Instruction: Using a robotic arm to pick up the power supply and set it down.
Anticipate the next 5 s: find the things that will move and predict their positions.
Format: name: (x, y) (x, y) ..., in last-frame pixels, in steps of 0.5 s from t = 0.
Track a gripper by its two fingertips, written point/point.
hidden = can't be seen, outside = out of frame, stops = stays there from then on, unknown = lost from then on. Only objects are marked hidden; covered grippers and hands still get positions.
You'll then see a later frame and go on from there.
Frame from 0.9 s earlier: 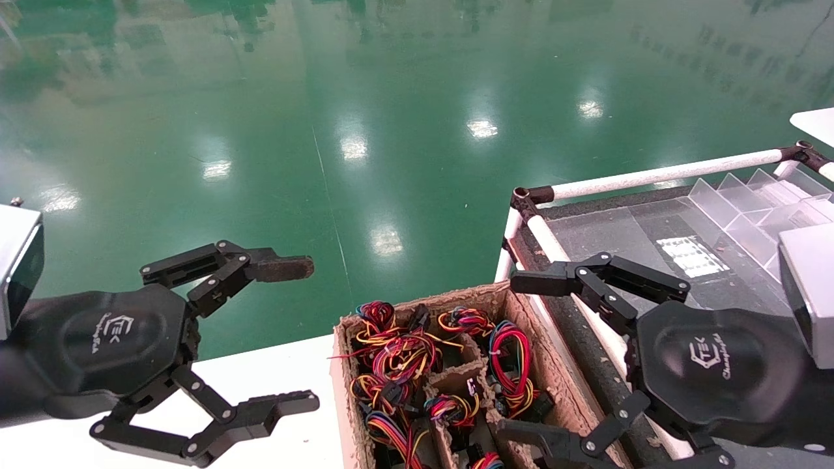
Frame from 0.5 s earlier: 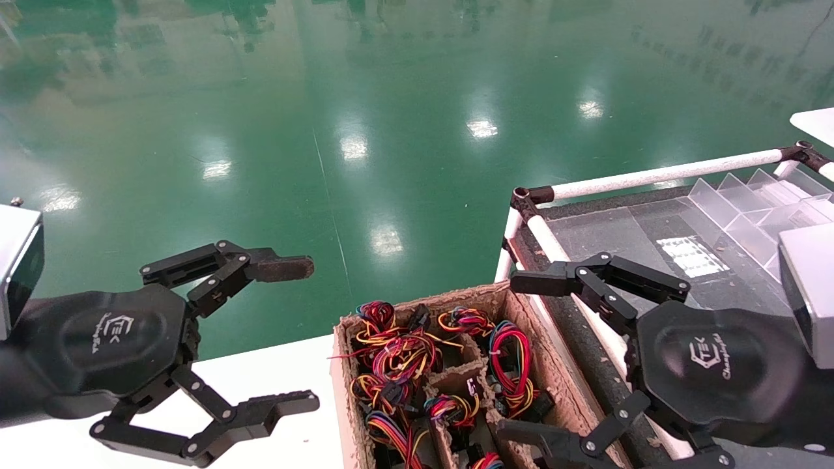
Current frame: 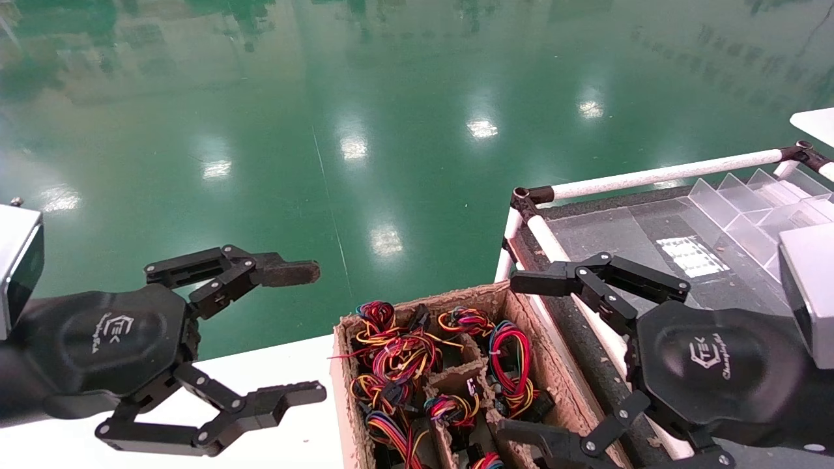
gray power supply with colored cables: (521, 412) (521, 412) (521, 412) (521, 412) (521, 412) (521, 412) (521, 412) (521, 412) (521, 413) (531, 393) (582, 294)
robot's left gripper: (316, 396)/(317, 268) (330, 370)/(329, 284) (339, 340)/(338, 307) (340, 327)/(340, 319) (340, 333)/(339, 313) (334, 360)/(333, 290) (319, 390)/(320, 271) (312, 401)/(314, 264) stops
robot's right gripper: (503, 427)/(510, 309) (503, 427)/(510, 309) (503, 427)/(510, 309) (503, 427)/(510, 309) (505, 419)/(514, 308) (521, 399)/(534, 326) (517, 390)/(528, 329) (502, 379)/(511, 331) (506, 372)/(510, 347) (510, 337)/(512, 329) (566, 197)/(568, 193)

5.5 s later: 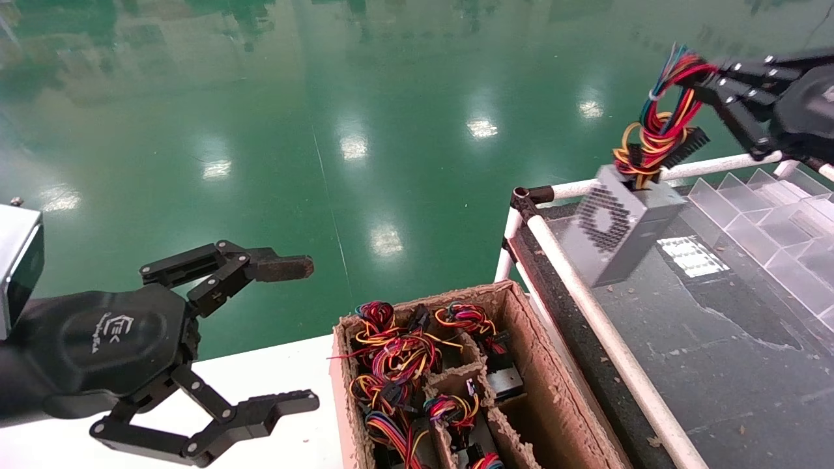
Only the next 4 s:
gray power supply with colored cables: (633, 194) (606, 194) (579, 194) (577, 199) stops
robot's right gripper: (658, 94)/(661, 90) (634, 100)/(636, 97) (578, 107)/(581, 104) (564, 108)/(567, 106) (564, 118)/(566, 115) (574, 122)/(583, 114) (603, 83)/(631, 58) (610, 71)/(654, 33) (588, 110)/(632, 62)

